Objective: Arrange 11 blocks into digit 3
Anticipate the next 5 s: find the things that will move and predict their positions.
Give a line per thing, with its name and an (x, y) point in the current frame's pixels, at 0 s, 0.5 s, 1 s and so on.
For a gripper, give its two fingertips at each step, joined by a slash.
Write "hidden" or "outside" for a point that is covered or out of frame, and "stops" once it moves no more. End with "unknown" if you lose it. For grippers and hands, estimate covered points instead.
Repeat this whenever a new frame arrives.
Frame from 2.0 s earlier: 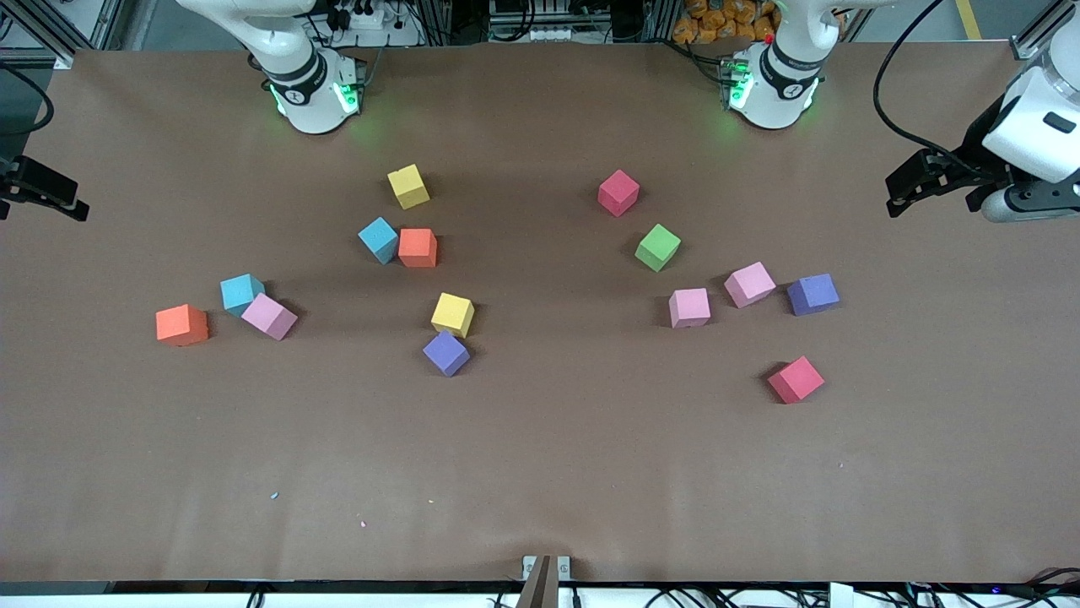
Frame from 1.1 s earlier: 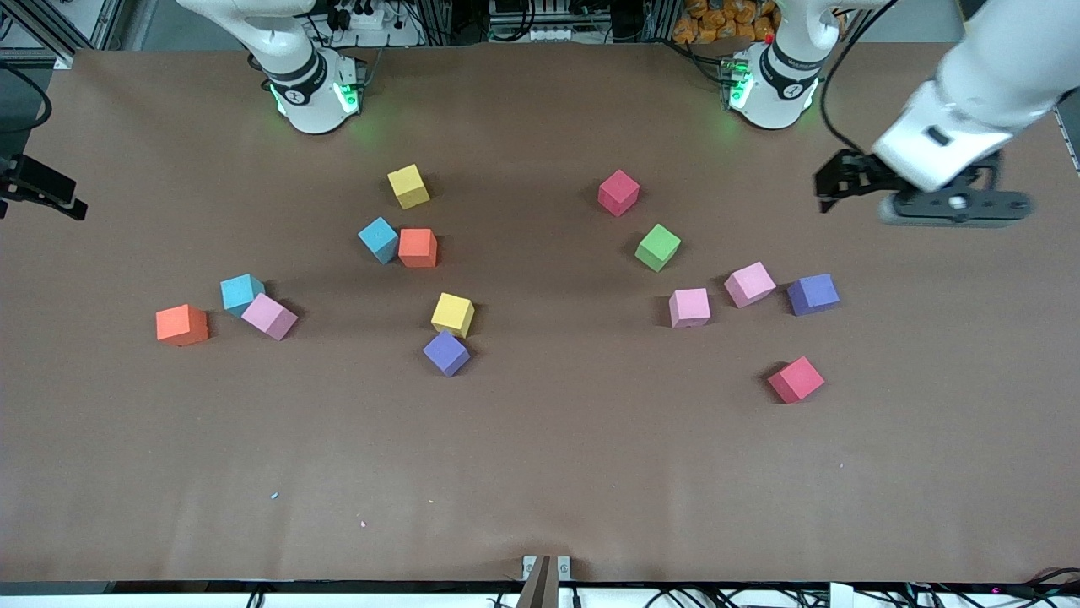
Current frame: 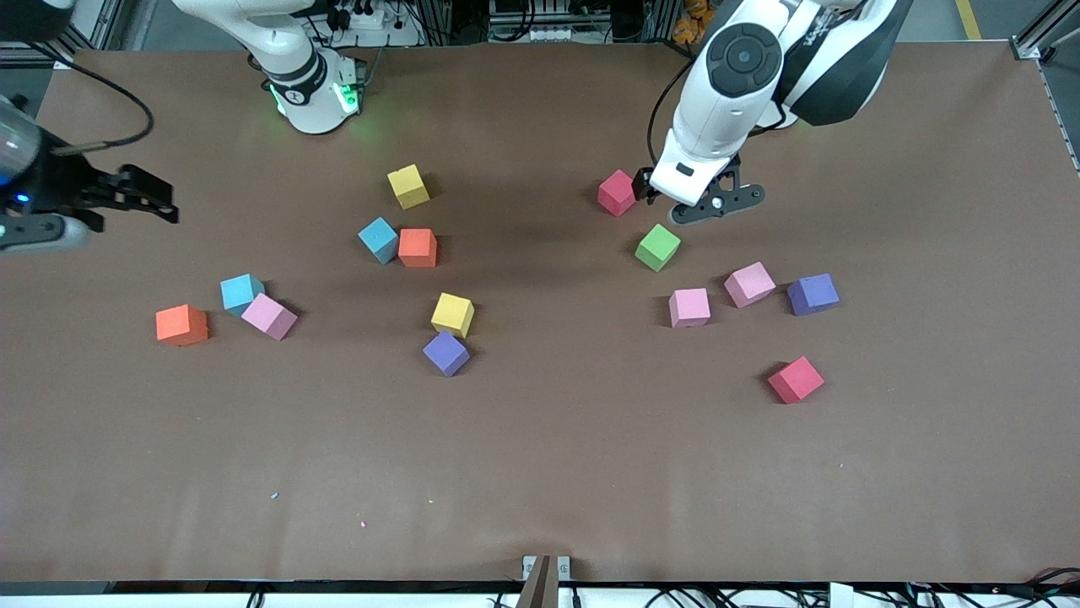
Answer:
crimson block: (618, 193) (618, 193) (618, 193) (618, 193) (618, 193) (618, 193) (618, 193) (618, 193) (612, 196) (589, 201) (567, 200)
robot's left gripper: (650, 200)/(702, 187) (627, 201)/(672, 183) (620, 201)/(656, 177) (611, 197)/(644, 173) (601, 200)/(633, 177) (600, 199)/(633, 176) (604, 195)/(637, 174) (607, 197)/(637, 178) (602, 199)/(624, 186) (576, 202)/(601, 191) (552, 198)/(579, 193)
robot's right gripper: (109, 226)/(178, 218) (193, 261)/(253, 249) (278, 267)/(331, 256) (327, 265)/(376, 259) (383, 246)/(427, 246) (391, 251)/(434, 250) (391, 249)/(433, 249) (392, 250)/(433, 249) (394, 244)/(434, 243) (402, 245)/(429, 244) (405, 246)/(430, 244)

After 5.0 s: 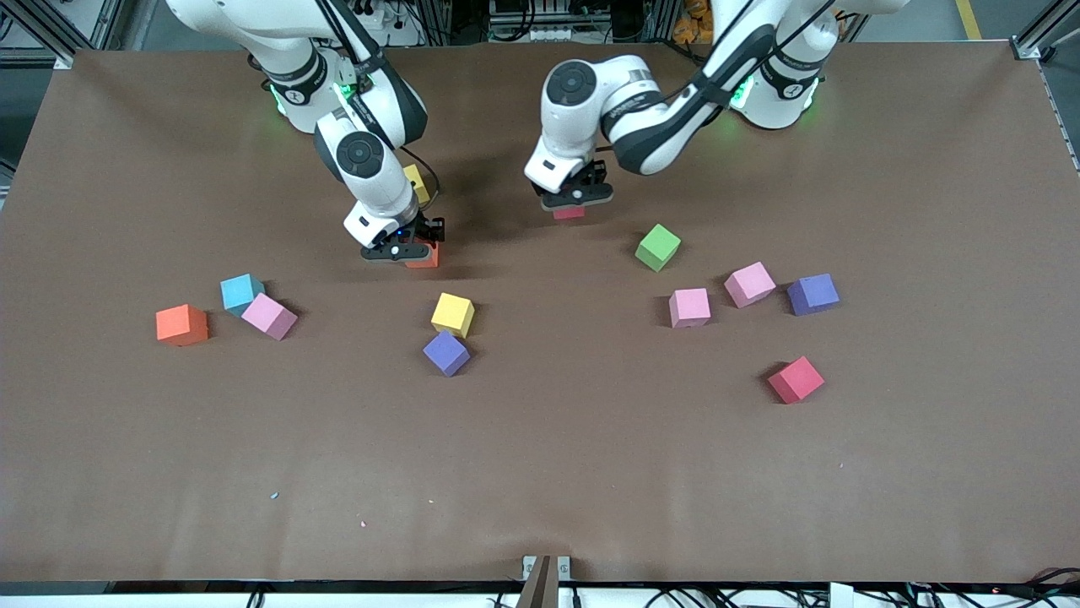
crimson block: (569, 199) (553, 202) (543, 201) stops
orange block: (418, 247) (412, 249) (411, 251) (414, 250) (418, 248) (420, 250) (417, 252) (415, 253) (434, 244) (467, 227) (492, 219)
robot's left gripper: (554, 199)/(581, 193) (536, 197)/(563, 197) (530, 196)/(556, 196) (532, 204)/(558, 204) (532, 207)/(558, 207) (523, 210)/(563, 208) (528, 209)/(571, 204) (588, 241)/(632, 221) (670, 295)/(709, 264) stops
robot's right gripper: (405, 245)/(430, 244) (400, 246)/(426, 244) (396, 246)/(423, 245) (395, 246)/(423, 241) (398, 251)/(422, 235) (401, 252)/(421, 232) (399, 256)/(416, 233) (397, 263)/(409, 237) (426, 256)/(428, 230) (463, 239)/(461, 215) (489, 227)/(486, 204)

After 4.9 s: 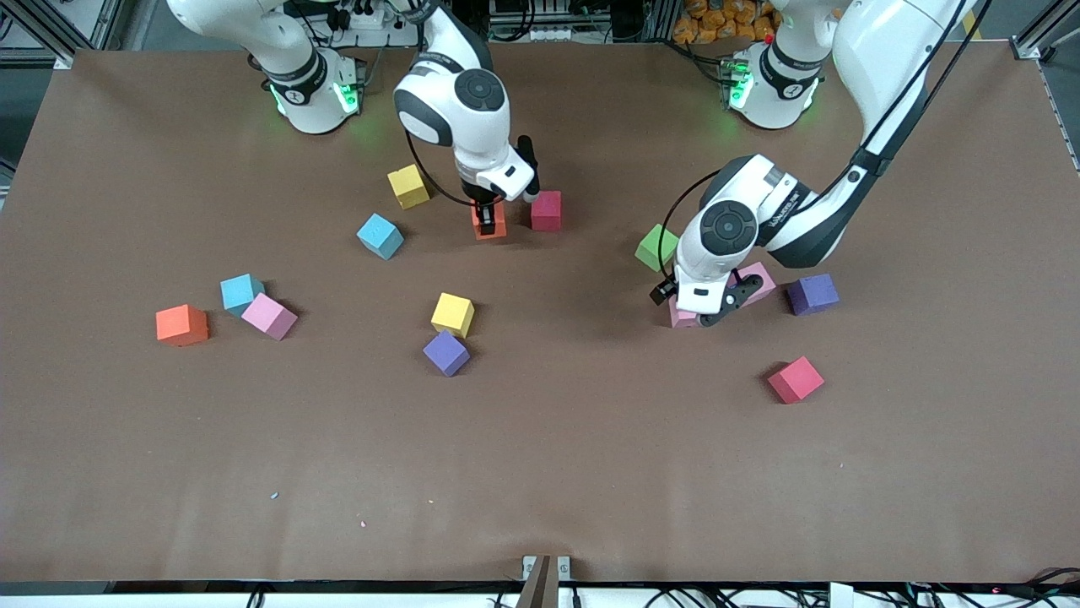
orange block: (489, 220) (499, 216) (508, 213) (513, 216) stops
green block: (658, 247) (658, 247) (658, 247) (658, 247) (658, 247) (658, 247) (658, 247) (657, 248) (645, 254) (633, 249) (622, 243)
robot's left gripper: (664, 295)/(699, 267) (670, 295)/(706, 270) (669, 278)/(705, 254) (654, 265)/(689, 240) (651, 261)/(686, 237) (647, 260)/(680, 236) (641, 258)/(673, 234) (645, 255)/(665, 240) (632, 260)/(648, 242) (621, 261)/(633, 240) (610, 252)/(619, 230)
robot's right gripper: (483, 231)/(479, 208) (496, 225)/(492, 202) (502, 226)/(499, 203) (506, 227)/(503, 205) (508, 229)/(506, 206) (509, 229)/(507, 207) (509, 229)/(507, 207) (510, 229)/(507, 207) (510, 234)/(507, 200) (513, 239)/(508, 204) (503, 241)/(499, 205)

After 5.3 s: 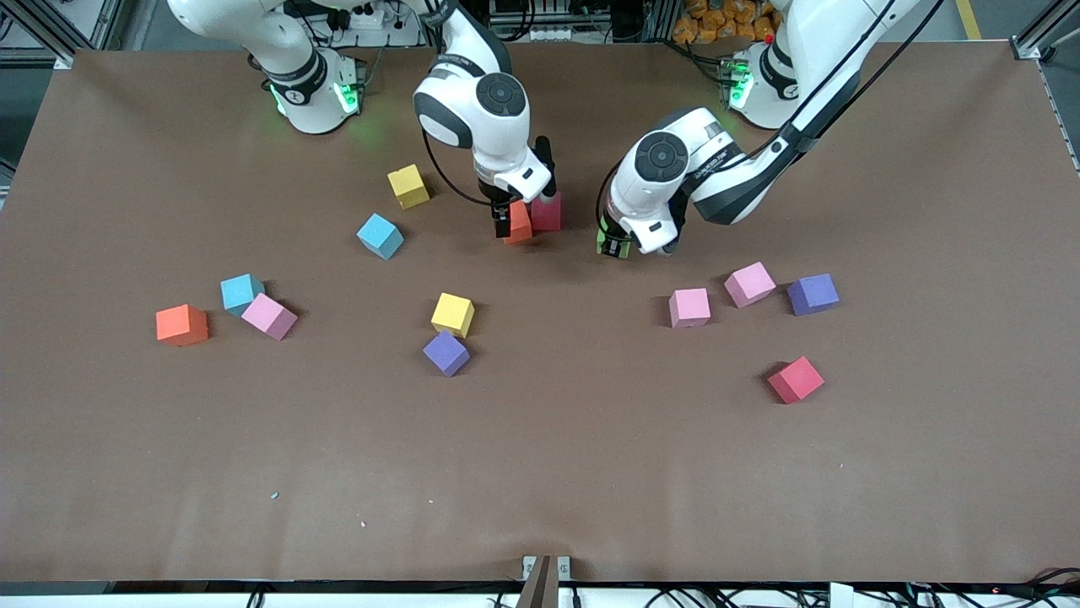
green block: (614, 238) (612, 231) (604, 221) (596, 213) (589, 205) (585, 204) (583, 205) (580, 206) (577, 207) stops
robot's left gripper: (607, 248)/(613, 224) (607, 240)/(610, 216) (598, 233)/(598, 210) (596, 226)/(595, 203) (585, 217)/(585, 194) (585, 216)/(587, 195) (576, 216)/(578, 195) (574, 219)/(576, 197) (571, 218)/(572, 197) stops
robot's right gripper: (499, 233)/(494, 195) (464, 262)/(462, 221) (404, 309)/(413, 264) (344, 347)/(364, 301) (322, 362)/(351, 320) (345, 349)/(387, 321) (368, 334)/(415, 325) (408, 305)/(447, 323) (422, 302)/(459, 324) (436, 300)/(473, 320) (433, 305)/(473, 318)

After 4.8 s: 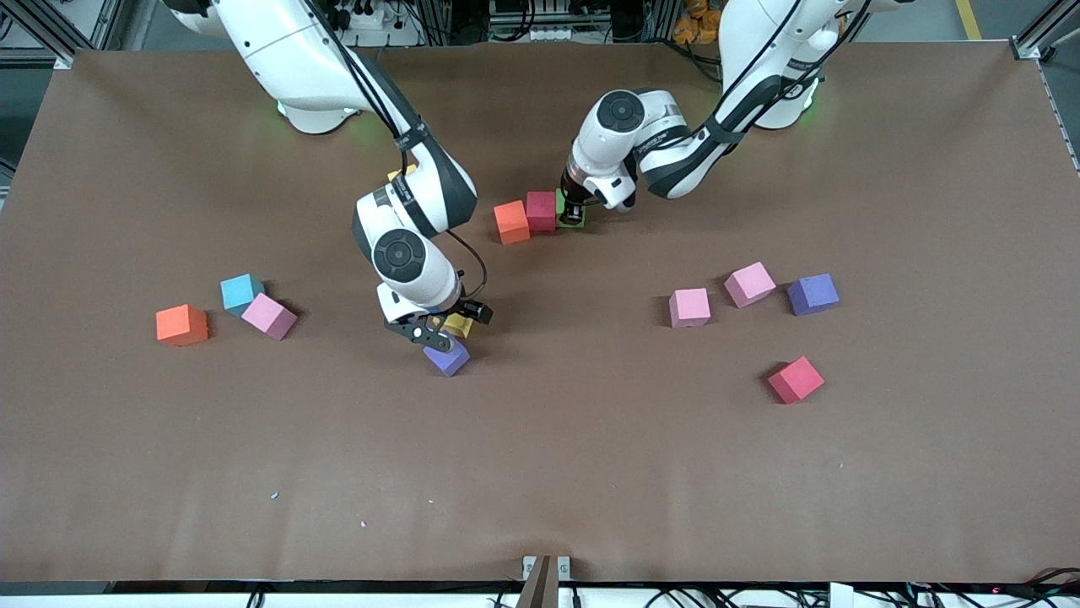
yellow block: (452, 314) (452, 314) (449, 314) (449, 314) (459, 304) (473, 290) (487, 276) (503, 269) (517, 263) (525, 257) (524, 253)
robot's left gripper: (564, 219)/(565, 198) (563, 220)/(564, 198) (562, 221)/(563, 199) (563, 229)/(565, 192) (566, 229)/(569, 192) (566, 222)/(570, 185) (570, 229)/(575, 191) (608, 269)/(612, 229) (624, 291)/(627, 249) (643, 307)/(646, 264) (655, 325)/(659, 281)
robot's right gripper: (438, 300)/(477, 316) (431, 306)/(471, 318) (425, 316)/(454, 324) (430, 318)/(450, 324) (429, 317)/(450, 322) (426, 306)/(448, 311) (467, 281)/(489, 283) (490, 276)/(511, 274) (501, 274)/(522, 269) (500, 269)/(520, 264) (502, 262)/(522, 257)

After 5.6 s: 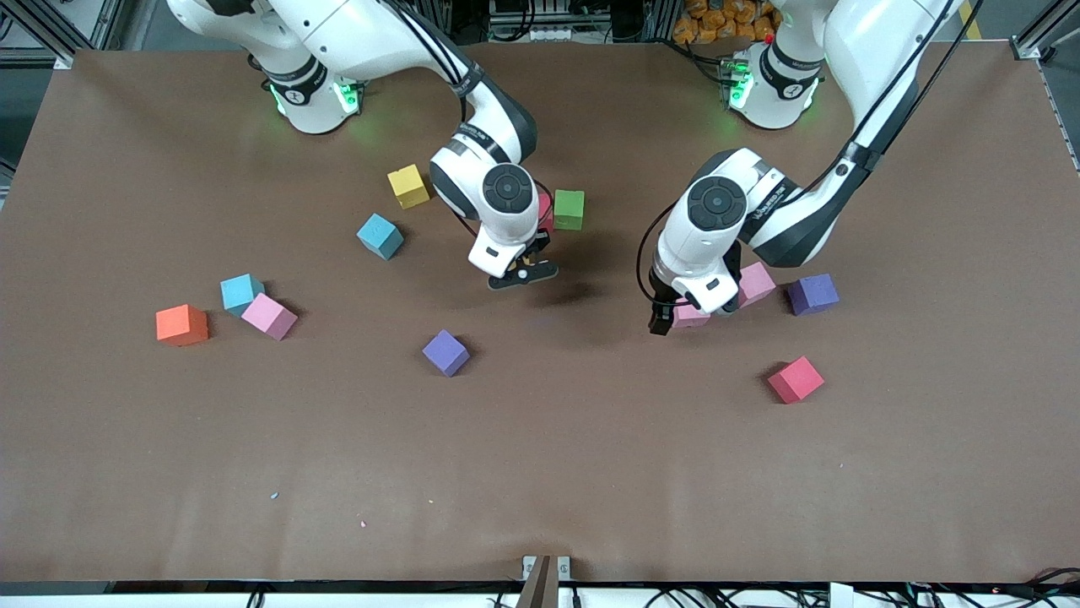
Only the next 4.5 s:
robot's left gripper: (654, 325)/(658, 281) (654, 325)/(658, 281) (653, 325)/(659, 281) (653, 325)/(659, 281) (668, 333)/(673, 289) (691, 338)/(690, 293) (691, 332)/(688, 288) stops
robot's right gripper: (501, 259)/(521, 254) (500, 257)/(520, 253) (500, 256)/(519, 253) (499, 256)/(518, 252) (497, 256)/(516, 253) (492, 256)/(517, 252) (480, 256)/(522, 250) (484, 259)/(527, 253) (482, 263)/(527, 257) (432, 312)/(481, 315)

